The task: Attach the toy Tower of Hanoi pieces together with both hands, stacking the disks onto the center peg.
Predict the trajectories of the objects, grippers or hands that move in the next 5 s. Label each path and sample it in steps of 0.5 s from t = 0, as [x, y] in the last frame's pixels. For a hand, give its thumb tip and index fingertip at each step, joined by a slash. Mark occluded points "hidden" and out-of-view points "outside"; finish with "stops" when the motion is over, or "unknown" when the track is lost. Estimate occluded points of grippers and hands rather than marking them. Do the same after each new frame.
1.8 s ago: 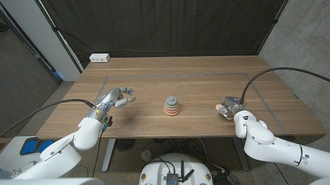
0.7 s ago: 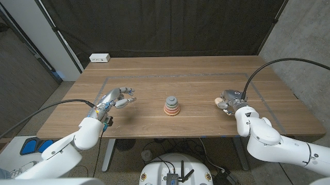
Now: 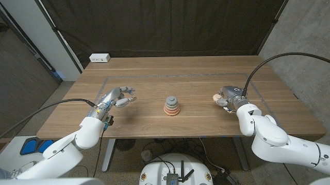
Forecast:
small beige disk: [217, 98] [212, 97] [207, 95] [203, 94] [196, 92] [191, 91] [188, 91] [185, 90] [180, 90] [177, 91] [173, 92]
right robot hand: [216, 101]/[220, 94] [212, 100]/[214, 92] [208, 99]/[209, 91] [203, 98]/[204, 90] [198, 97]/[197, 88] [193, 96]/[192, 87] [190, 96]/[189, 86] [187, 95]/[186, 86] [183, 95]/[181, 86] [179, 96]/[177, 86] [175, 97]/[174, 87]

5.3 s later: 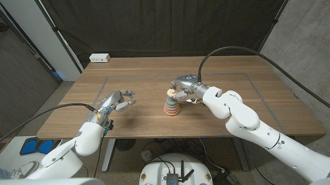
right robot hand: [174, 97]/[172, 88] [173, 99]/[171, 90] [173, 99]/[170, 91] [173, 100]/[171, 92] [173, 100]/[171, 93] [173, 101]/[171, 93] [174, 102]/[171, 93] [174, 102]/[171, 93] [175, 102]/[172, 93] [178, 101]/[174, 91] [184, 98]/[181, 87]

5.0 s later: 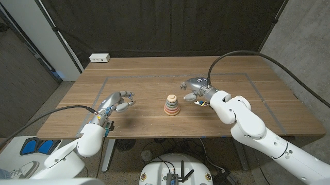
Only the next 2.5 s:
left robot hand: [135, 102]/[134, 94] [136, 101]/[135, 93] [137, 99]/[135, 91] [137, 96]/[134, 88] stops
right robot hand: [184, 98]/[181, 87] [189, 96]/[188, 85] [197, 95]/[196, 84] [205, 94]/[205, 83] [213, 94]/[213, 84] [217, 95]/[218, 85]

